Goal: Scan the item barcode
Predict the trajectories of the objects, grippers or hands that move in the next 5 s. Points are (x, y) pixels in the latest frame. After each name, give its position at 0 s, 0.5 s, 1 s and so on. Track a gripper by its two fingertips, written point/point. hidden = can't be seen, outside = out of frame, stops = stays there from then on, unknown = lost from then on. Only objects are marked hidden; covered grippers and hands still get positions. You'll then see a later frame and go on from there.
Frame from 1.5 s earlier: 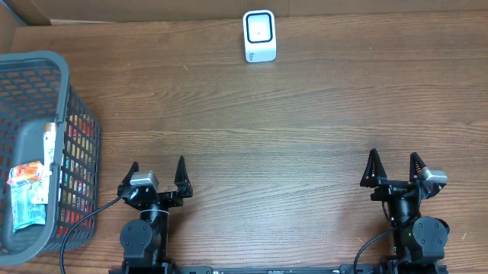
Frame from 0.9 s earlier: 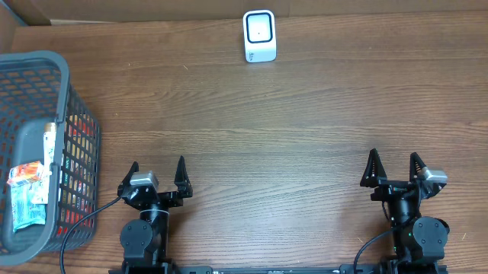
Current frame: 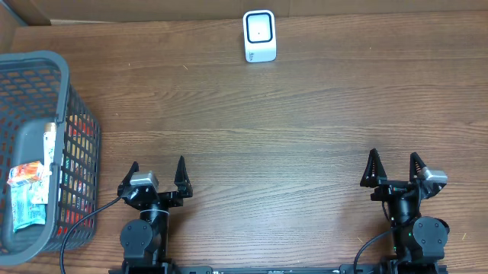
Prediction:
robot's left gripper: (137, 164)/(176, 159) (137, 164)/(176, 159) (137, 164)/(176, 159) (137, 164)/(176, 159) (137, 164)/(176, 159) (137, 164)/(176, 159) (137, 164)/(176, 159) (133, 164)/(174, 160) (143, 156)/(186, 159) (113, 101)/(166, 104) (83, 40)/(143, 42)

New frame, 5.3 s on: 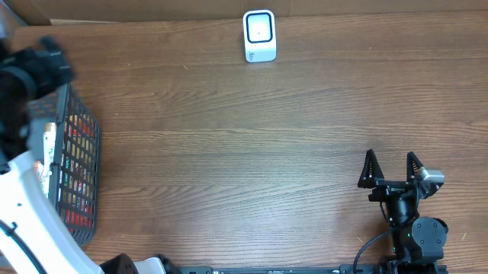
white tube with gold cap: (47, 164) (47, 164) (47, 164) (47, 164) (47, 164) (47, 162) (39, 150) (11, 131) (102, 111) (212, 111) (273, 134)
robot's left gripper: (1, 80)/(52, 51) outside outside/(27, 128) (19, 158)/(49, 141) (39, 155)/(63, 145) (54, 144)/(54, 144) (45, 143)/(45, 142) outside (74, 44)/(74, 44) (226, 88)/(227, 88) (289, 123)/(289, 123)

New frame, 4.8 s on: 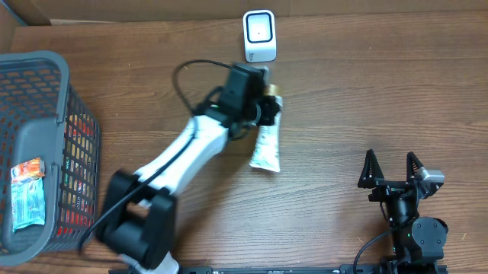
white tube with gold cap: (268, 130) (280, 139) (291, 147) stops
robot's left gripper: (275, 109)/(275, 109) (291, 127)/(297, 126) (272, 102)/(305, 102) (145, 30)/(191, 28) outside/(10, 85) outside/(18, 126) (15, 161)/(48, 134) (52, 162)/(78, 141) (51, 157)/(78, 140) (58, 156)/(87, 142) (65, 153)/(83, 146)

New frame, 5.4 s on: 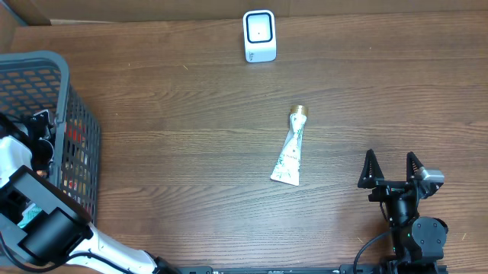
spaghetti pack with red ends: (70, 174) (58, 141) (45, 107) (51, 86) (129, 112) (207, 138) (254, 154) stops
robot's left gripper: (70, 151)/(72, 150) (30, 140)/(31, 140) outside (5, 27)/(6, 27) (172, 61)/(172, 61) (249, 104)/(249, 104) (238, 127)/(262, 124) (165, 54)/(212, 49) (4, 121)/(48, 82) outside/(8, 111) (18, 163)/(50, 137)

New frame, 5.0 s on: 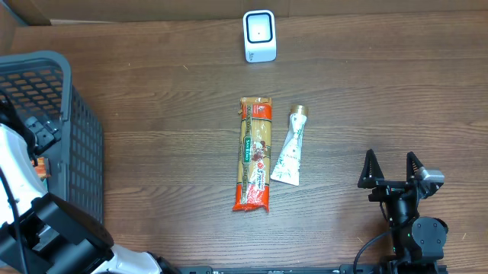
small orange packet: (32, 170) (32, 170) (32, 170) (36, 166) hidden hidden (216, 129) (220, 152) (222, 161) stops
robot's left gripper: (18, 163)/(50, 137) (17, 154)/(53, 134) (20, 172)/(48, 157) (37, 165)/(37, 165) outside (114, 43)/(114, 43) (222, 134)/(223, 134) (220, 150)/(241, 165) (218, 77)/(258, 93) (92, 55)/(142, 37) outside

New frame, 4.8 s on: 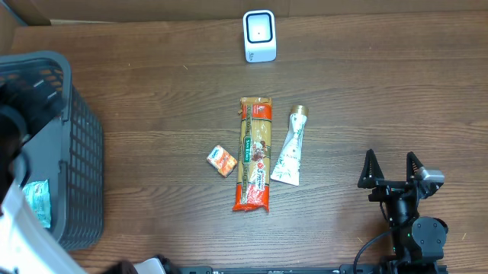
teal pouch: (34, 206) (34, 206) (34, 206) (34, 206) (34, 206) (32, 205) (42, 178) (21, 79) (130, 96) (184, 139) (190, 148)
robot's left gripper: outside/(41, 90) outside/(15, 143) (10, 181)/(47, 159) (26, 198)/(60, 186) (13, 219)/(43, 205) (30, 210)/(38, 206) (53, 186)/(53, 186) outside (148, 93)/(148, 93) (185, 143)/(185, 143) (172, 157)/(206, 148)

